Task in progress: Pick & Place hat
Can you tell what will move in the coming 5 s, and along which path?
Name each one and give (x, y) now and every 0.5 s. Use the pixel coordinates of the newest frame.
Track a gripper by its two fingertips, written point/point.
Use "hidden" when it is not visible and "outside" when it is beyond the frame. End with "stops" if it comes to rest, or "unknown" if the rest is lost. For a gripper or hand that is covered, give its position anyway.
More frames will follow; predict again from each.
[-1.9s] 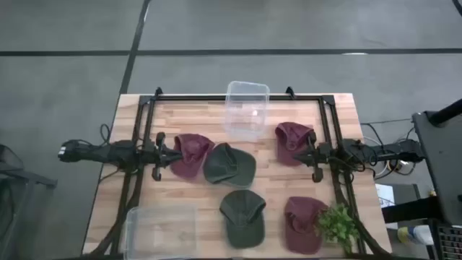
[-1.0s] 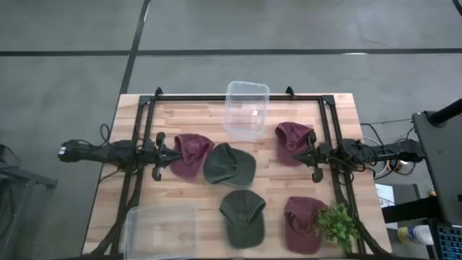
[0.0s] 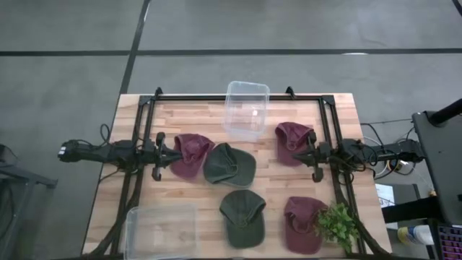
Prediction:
maroon cap: (294, 143) (294, 143) (294, 143) (294, 143) (294, 143) (294, 143) (291, 141) (286, 139) (288, 132) (284, 112) (271, 98)
robot's right gripper: (291, 156)/(291, 156) (295, 145)/(295, 145) (285, 146)/(285, 144) (286, 148)/(292, 146) (304, 152)/(311, 151) (304, 156)/(311, 156) (300, 157)/(306, 157) (300, 153)/(300, 153) (303, 143)/(304, 143) (305, 125)/(305, 125) (273, 112)/(273, 112)

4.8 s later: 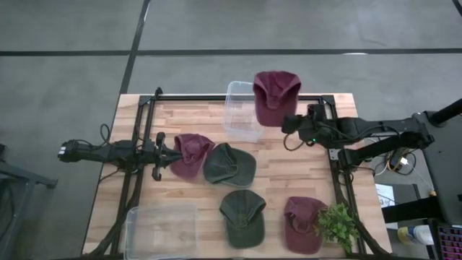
maroon cap: (276, 97) (264, 99) (253, 101) (244, 105) (245, 112) stops
robot's right gripper: (286, 115)/(287, 115) (264, 110)/(265, 110) (255, 114)/(255, 114) (257, 117)/(257, 117) (254, 118)/(262, 119) (247, 124)/(257, 123) (247, 153)/(256, 149) (250, 172)/(257, 166) (255, 189)/(261, 182) (265, 201)/(271, 193) (276, 215)/(282, 206)

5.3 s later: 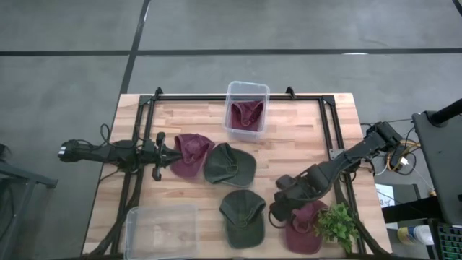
maroon cap: (305, 224) (305, 224) (304, 224) (301, 222) (295, 209) (289, 184) (286, 176) stops
robot's right gripper: (283, 213)/(292, 207) (287, 214)/(297, 209) (286, 220)/(295, 215) (286, 212)/(287, 212) (283, 189)/(283, 189) (279, 163)/(279, 163) (276, 159)/(277, 157) (267, 176)/(273, 172) (278, 195)/(285, 192) (286, 202)/(295, 200) (292, 198)/(301, 197)

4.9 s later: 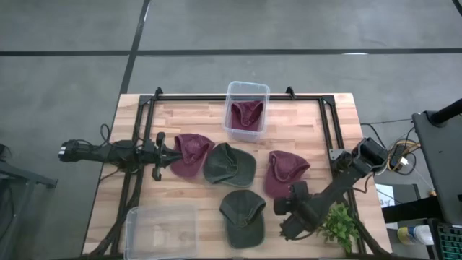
maroon cap: (286, 175) (286, 175) (286, 175) (281, 174) (279, 160) (279, 135) (278, 113) (264, 92) (256, 97) (248, 103) (244, 108)
robot's right gripper: (291, 199)/(300, 199) (293, 192)/(302, 192) (291, 188)/(298, 188) (295, 184)/(295, 184) (298, 170)/(298, 170) (296, 148)/(296, 148) (293, 128)/(293, 128) (279, 108)/(279, 108) (263, 108)/(263, 108) (256, 113)/(256, 113) (254, 114)/(260, 114)

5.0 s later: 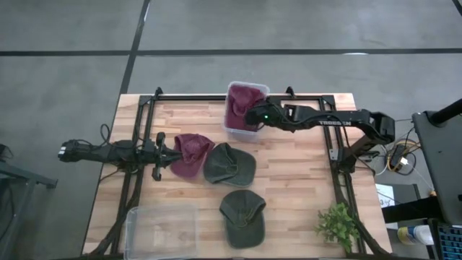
dark green cap: (243, 219) (243, 219) (243, 219) (243, 219) (243, 219) (243, 219) (243, 219) (244, 214) (243, 192) (243, 158) (237, 136)
robot's left gripper: (182, 156)/(182, 158) (183, 156)/(182, 158) (183, 155)/(182, 158) (183, 155)/(182, 158) (182, 155)/(182, 158) (182, 155)/(182, 157) (182, 155)/(182, 157) (180, 153)/(179, 155) (178, 155)/(177, 157) (189, 154)/(188, 159) (202, 145)/(203, 154)
robot's right gripper: (254, 114)/(260, 114) (253, 126)/(261, 124) (250, 159)/(256, 155) (256, 191)/(262, 186) (259, 219)/(265, 213) (259, 227)/(266, 221) (258, 219)/(259, 218) (262, 211)/(262, 211) (263, 194)/(263, 194) (263, 161)/(263, 160) (254, 138)/(255, 138)

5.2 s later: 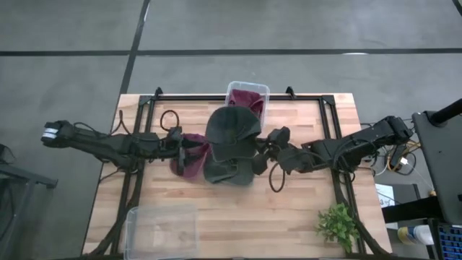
dark green cap: (233, 133) (229, 165) (229, 183) (223, 186) (221, 183) (217, 178) (202, 174) (182, 186) (163, 197) (147, 206) (158, 197)
robot's left gripper: (203, 143)/(205, 153) (194, 129)/(196, 140) (207, 140)/(208, 151) (214, 151)/(215, 162) (213, 155)/(215, 165) (214, 162)/(214, 162) (204, 158)/(204, 158) (182, 160)/(182, 160) (168, 183)/(168, 183) (159, 195)/(159, 195) (168, 186)/(168, 186)
robot's right gripper: (251, 140)/(251, 140) (250, 163)/(250, 163) (249, 178)/(250, 177) (241, 178)/(241, 178) (241, 175)/(241, 174) (241, 172)/(241, 172) (248, 170)/(248, 164) (255, 160)/(256, 151) (258, 152)/(260, 144) (258, 147)/(260, 139) (237, 173)/(238, 165)

